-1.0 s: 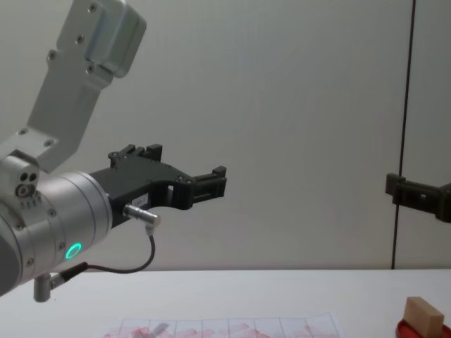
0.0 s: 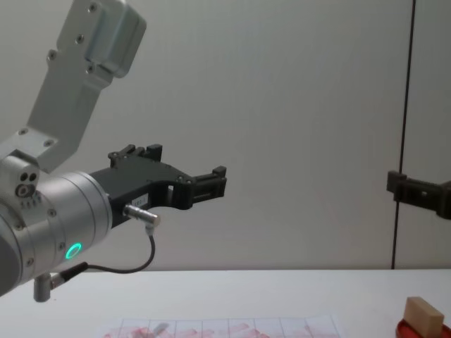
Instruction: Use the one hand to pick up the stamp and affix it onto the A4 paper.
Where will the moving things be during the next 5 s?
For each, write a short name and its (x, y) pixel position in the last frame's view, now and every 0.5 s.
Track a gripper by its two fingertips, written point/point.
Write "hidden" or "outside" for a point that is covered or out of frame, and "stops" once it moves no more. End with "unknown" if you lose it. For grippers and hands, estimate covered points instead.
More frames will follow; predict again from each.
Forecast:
wooden stamp: (424, 318) (424, 318) (424, 318) (424, 318) (424, 318) (424, 317) (424, 317) (425, 316) (404, 305) (353, 278) (308, 266)
round red ink pad: (424, 332) (424, 332) (424, 332) (424, 332) (424, 332) (424, 332) (425, 331) (425, 330) (418, 328) (398, 322) (382, 318)
robot's right gripper: (392, 185)/outside (405, 199)/outside (401, 243)/outside (399, 284)/outside (407, 310)/outside (418, 316)/(447, 313) (428, 318)/(442, 317) (431, 326)/(444, 325) (417, 281)/(430, 280) (361, 232)/(374, 230) (307, 265)/(320, 262)

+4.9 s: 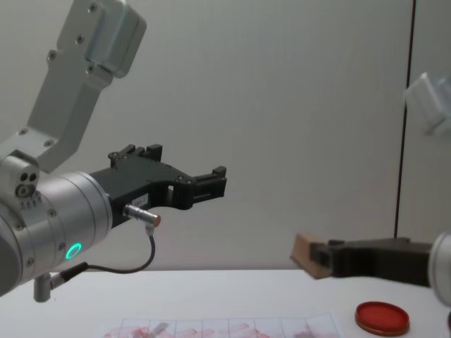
wooden stamp: (312, 256) (291, 305) (276, 335) (272, 326) (273, 274) (289, 216) (340, 200) (380, 227) (396, 255) (405, 279) (392, 294)
gridded paper with red marks: (222, 330) (222, 330) (220, 331) (216, 332) (210, 329) (206, 327) stops
robot's right gripper: (314, 255)/(327, 253) (291, 310)/(304, 306) outside outside outside/(282, 334) (283, 229)/(296, 227) (339, 223)/(353, 222) (376, 247)/(389, 247) (393, 278)/(406, 278) (404, 299)/(417, 299) (386, 310)/(413, 310)

